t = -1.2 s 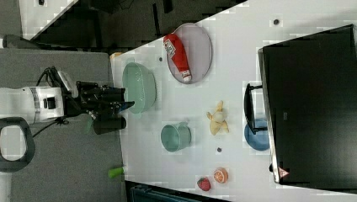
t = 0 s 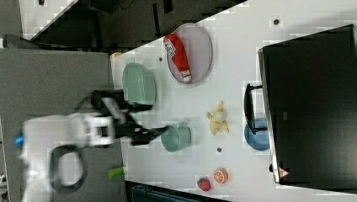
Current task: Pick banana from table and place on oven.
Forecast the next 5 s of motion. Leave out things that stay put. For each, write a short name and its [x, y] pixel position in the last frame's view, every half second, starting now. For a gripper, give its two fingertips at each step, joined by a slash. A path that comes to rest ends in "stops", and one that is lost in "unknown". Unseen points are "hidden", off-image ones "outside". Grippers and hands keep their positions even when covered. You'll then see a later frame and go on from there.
peeled plush banana: [218, 119] [218, 119] [216, 118] [214, 117] [211, 116] [183, 122] [142, 130] [134, 119] [198, 126] [264, 135] [304, 141]
black robot gripper: [168, 128]/[153, 107] [196, 123]/[181, 104] [209, 119]/[196, 104] [211, 117]/[200, 106] [213, 115]/[203, 107] [188, 122]/[179, 114] [149, 130]/[138, 120] [140, 117]/[128, 108] [196, 127]/[183, 114] [256, 138]/[242, 121] [279, 132]/[259, 113]

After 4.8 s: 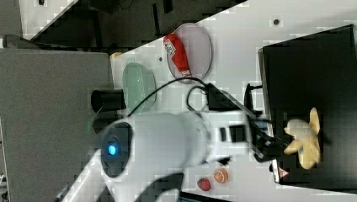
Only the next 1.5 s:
black robot gripper: [291, 144]/[277, 124] [245, 134]/[225, 114] [185, 141]/[168, 120] [125, 149]/[111, 127]

